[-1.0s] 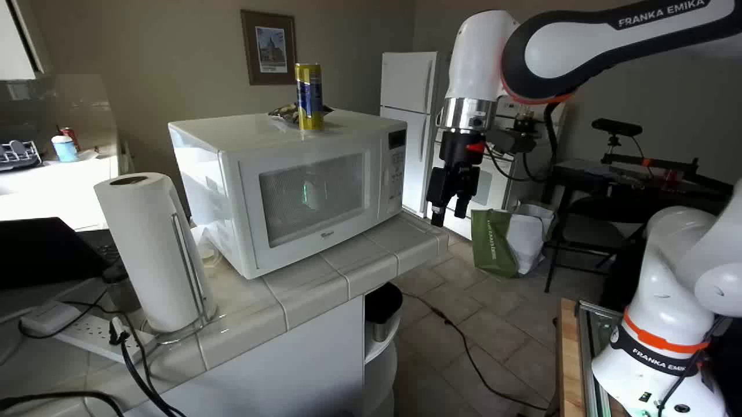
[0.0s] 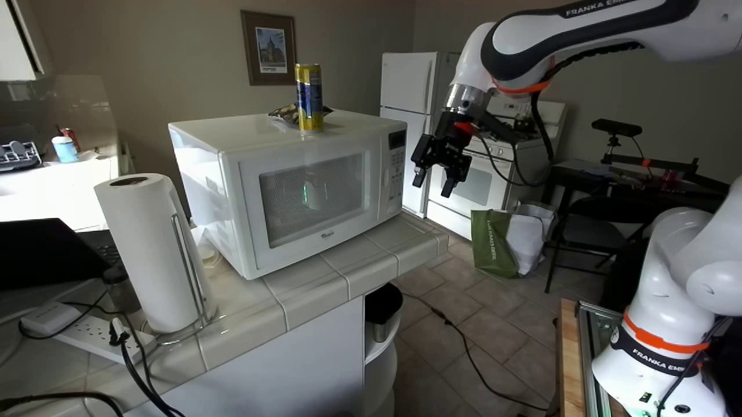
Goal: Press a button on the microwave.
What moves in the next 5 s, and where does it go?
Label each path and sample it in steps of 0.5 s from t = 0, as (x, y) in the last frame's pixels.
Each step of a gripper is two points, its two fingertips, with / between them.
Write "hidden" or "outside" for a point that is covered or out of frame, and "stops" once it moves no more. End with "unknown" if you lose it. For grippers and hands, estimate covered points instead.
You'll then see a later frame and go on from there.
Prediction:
gripper: (444, 197)/(418, 189) (425, 174)/(415, 164) (425, 177)/(425, 177) (425, 178)/(425, 178) (423, 177)/(423, 177) (418, 183)/(418, 183) (407, 189)/(407, 189) (401, 188)/(401, 188) stops

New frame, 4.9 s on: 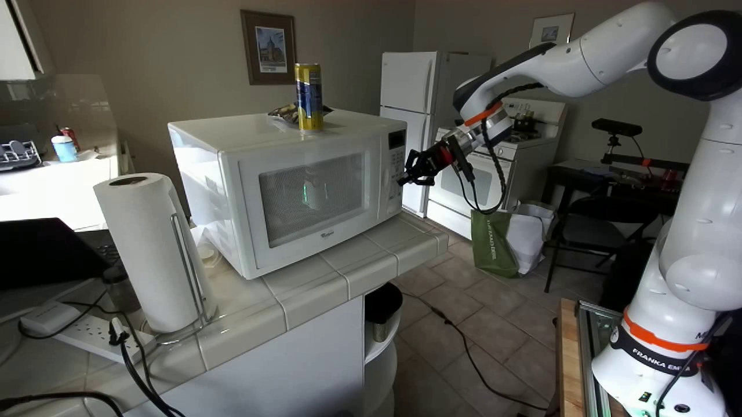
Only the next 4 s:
gripper: (399, 186)/(399, 186) (396, 185)/(396, 185) (395, 186)/(395, 185) (395, 185)/(395, 185) (394, 185)/(394, 185) (401, 196)/(401, 196) (428, 191)/(428, 191) (448, 182)/(445, 181) (463, 159)/(454, 158)

